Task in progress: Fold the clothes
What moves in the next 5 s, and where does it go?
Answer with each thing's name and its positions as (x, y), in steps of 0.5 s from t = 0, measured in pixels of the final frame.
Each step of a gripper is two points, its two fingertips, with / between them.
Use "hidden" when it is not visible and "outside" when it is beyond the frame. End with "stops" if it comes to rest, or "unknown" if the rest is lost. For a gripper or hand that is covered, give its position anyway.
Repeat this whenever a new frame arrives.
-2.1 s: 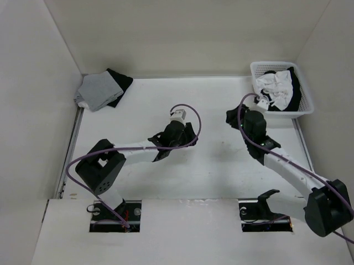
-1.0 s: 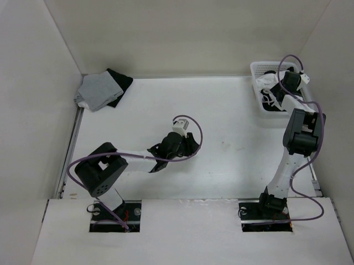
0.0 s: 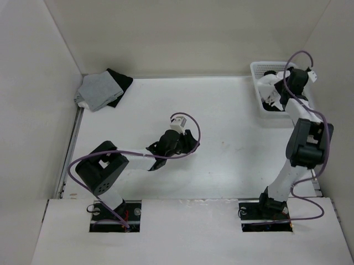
white tank top: (274, 88) (253, 107) (230, 127) (208, 146) (205, 149) stops
robot's left gripper: (193, 142)/(199, 143) (178, 135)/(184, 134) (152, 128)/(157, 126) (171, 154)/(176, 153) (180, 169)/(187, 167) (184, 162)/(191, 160) (182, 164)/(188, 163) (185, 165)/(190, 164) (186, 166)/(188, 166) (180, 165)/(181, 164) (177, 165)/(178, 164)
robot's right gripper: (279, 83)/(279, 83) (276, 55)/(276, 55) (203, 113)/(203, 113) (206, 108)/(208, 110) (213, 124)/(214, 124) (209, 134)/(211, 135) (211, 134)/(213, 135) (212, 133)/(214, 134) (213, 132)/(217, 134) (217, 129)/(220, 132) (213, 130)/(214, 131)

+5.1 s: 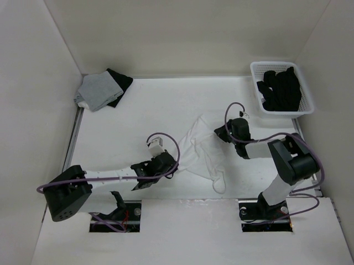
white tank top: (202, 150) (195, 140) (187, 129) (180, 114) (183, 66) (185, 101) (187, 129) stops
robot's left gripper: (176, 163)/(178, 163) (159, 128)/(160, 128) (134, 102)/(135, 102) (137, 89)/(138, 88) (135, 54)/(135, 53) (147, 137)/(148, 135) (150, 148)/(153, 146) (156, 161)/(159, 160) (155, 156)/(158, 155) (156, 157)/(159, 156) (156, 152)/(158, 151)
robot's right gripper: (215, 129)/(215, 129) (233, 113)/(233, 113) (244, 114)/(244, 114) (225, 84)/(225, 84) (230, 41)/(230, 41) (216, 139)/(216, 139) (216, 145)/(216, 145) (223, 149)/(223, 149) (223, 153)/(223, 153) stops

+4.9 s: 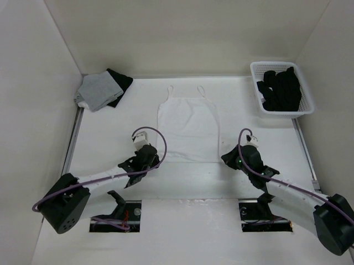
white tank top: (189, 130) (189, 131) (190, 131) (190, 132) (189, 135) (185, 141) (183, 133) (182, 121) (184, 111) stops
robot's left gripper: (156, 156)/(158, 155) (150, 153)/(151, 153) (153, 157)/(156, 156) (154, 158)/(157, 157) (151, 151)/(152, 150) (151, 161)/(152, 161) (143, 125)/(144, 124) (149, 92)/(150, 92) (145, 93)/(149, 89) (148, 129)/(151, 126) (157, 119)/(158, 118)
robot's right gripper: (222, 156)/(222, 156) (224, 157)/(224, 157) (225, 159)/(225, 159) (224, 160)/(224, 160) (226, 160)/(226, 160) (221, 169)/(221, 169) (225, 134)/(225, 134) (218, 92)/(218, 92) (215, 92)/(218, 94) (218, 121)/(218, 121) (215, 119)/(215, 119)

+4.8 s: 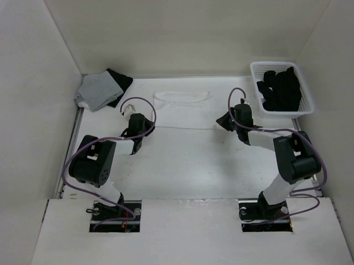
white tank top: (183, 110) (182, 111) (179, 112) (179, 112) (179, 112) (179, 112) (179, 112) (179, 115) (174, 132) (171, 157) (176, 145)
robot's left gripper: (152, 124)/(154, 123) (152, 122)/(154, 121) (145, 124)/(147, 121) (144, 128)/(146, 125) (145, 126)/(146, 125) (146, 126)/(147, 125) (146, 126)/(147, 125) (146, 127)/(147, 126) (132, 117)/(133, 117) (137, 133)/(138, 132) (148, 119)/(149, 118)
robot's right gripper: (217, 120)/(217, 120) (213, 120)/(213, 120) (214, 121)/(214, 121) (216, 125)/(216, 125) (215, 126)/(217, 128) (213, 128)/(215, 130) (210, 127)/(212, 129) (211, 128)/(211, 128) (215, 130)/(215, 130) (213, 137)/(213, 137) (212, 123)/(212, 123)

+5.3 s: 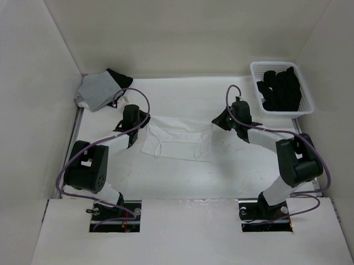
white tank top: (178, 138) (177, 144) (176, 148) (177, 150) (178, 151) (178, 151) (178, 151) (178, 151) (178, 151) (186, 152) (188, 151)
robot's left gripper: (148, 115)/(149, 114) (141, 128)/(141, 127) (139, 137)/(140, 136) (137, 152)/(138, 150) (139, 147)/(141, 145) (150, 152)/(153, 150) (148, 145)/(151, 143) (158, 142)/(160, 141) (159, 140)/(162, 139) (164, 141)/(167, 139) (159, 134)/(162, 132)
robot's right gripper: (213, 121)/(213, 121) (214, 134)/(214, 134) (213, 151)/(213, 151) (213, 161)/(213, 161) (211, 154)/(211, 154) (206, 148)/(206, 148) (208, 144)/(208, 144) (212, 152)/(215, 155) (209, 152)/(209, 152) (222, 142)/(222, 142) (187, 140)/(187, 140)

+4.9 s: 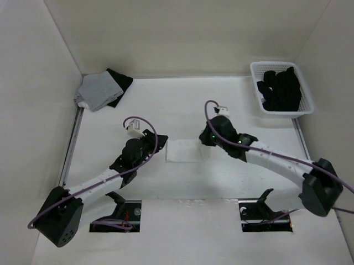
robot's left gripper: (163, 137)/(166, 136) (148, 131)/(150, 129) (165, 142)/(167, 141) (176, 149)/(178, 148) (176, 153)/(178, 153) (174, 154)/(177, 153) (171, 155)/(174, 154) (179, 145)/(181, 145) (166, 139)/(168, 138) (165, 131)/(167, 130) (137, 142)/(143, 139)
robot's right gripper: (200, 136)/(200, 136) (168, 145)/(172, 145) (183, 148)/(183, 148) (182, 144)/(182, 144) (183, 136)/(183, 136) (183, 140)/(183, 140) (197, 142)/(197, 142) (195, 138)/(195, 138) (195, 139)/(195, 139) (196, 128)/(198, 129) (229, 117)/(235, 120)

